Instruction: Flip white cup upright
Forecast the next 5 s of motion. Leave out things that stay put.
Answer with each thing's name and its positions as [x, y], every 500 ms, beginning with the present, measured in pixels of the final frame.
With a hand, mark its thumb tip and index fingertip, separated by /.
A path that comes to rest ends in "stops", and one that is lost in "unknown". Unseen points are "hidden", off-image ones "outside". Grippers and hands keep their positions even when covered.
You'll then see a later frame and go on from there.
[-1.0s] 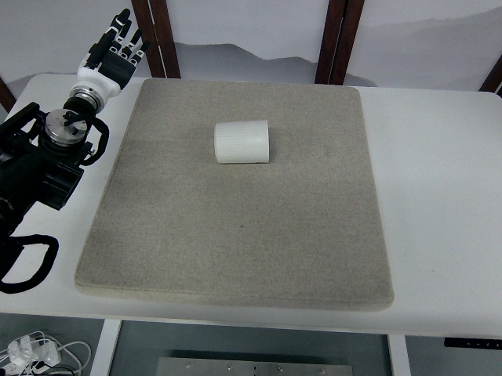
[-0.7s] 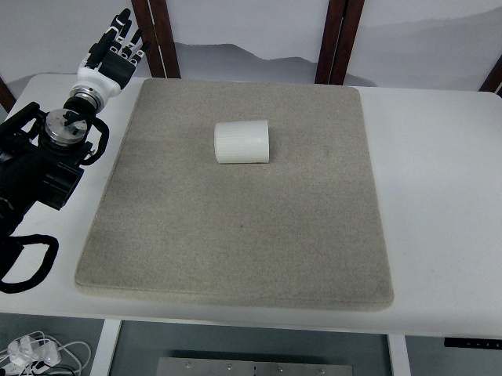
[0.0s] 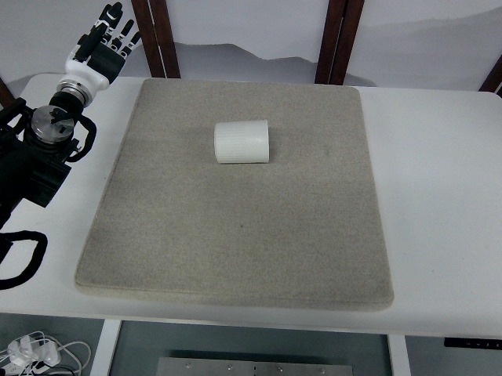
white cup: [242, 142] [242, 142] [242, 142] [242, 142] [242, 142] [242, 142] [242, 142] [241, 144] [239, 146] [236, 141] [248, 109]
black and white robot hand: [104, 26]/[109, 5] [150, 21]/[151, 0] [218, 58]/[217, 3] [222, 90]/[231, 37] [225, 122]/[244, 71] [228, 154]/[258, 106] [238, 160]/[268, 114] [246, 168]/[275, 123] [246, 167]/[273, 129] [244, 162]/[270, 125] [260, 125]/[278, 84]

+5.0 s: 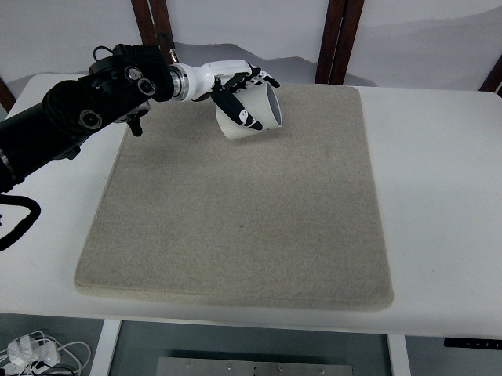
white cup: [249, 110] [243, 69] [212, 63] [205, 85] [204, 102] [209, 112] [213, 122] [210, 129] [207, 137] stops
black and white robot hand: [260, 128]/[278, 86] [251, 76]/[259, 30] [213, 65]/[213, 17] [207, 89]/[206, 41] [205, 108]/[204, 60] [211, 118]/[211, 71] [216, 125]/[215, 78] [216, 115]/[212, 63] [216, 105]/[210, 49] [184, 42]/[166, 8] [142, 41]/[136, 3]

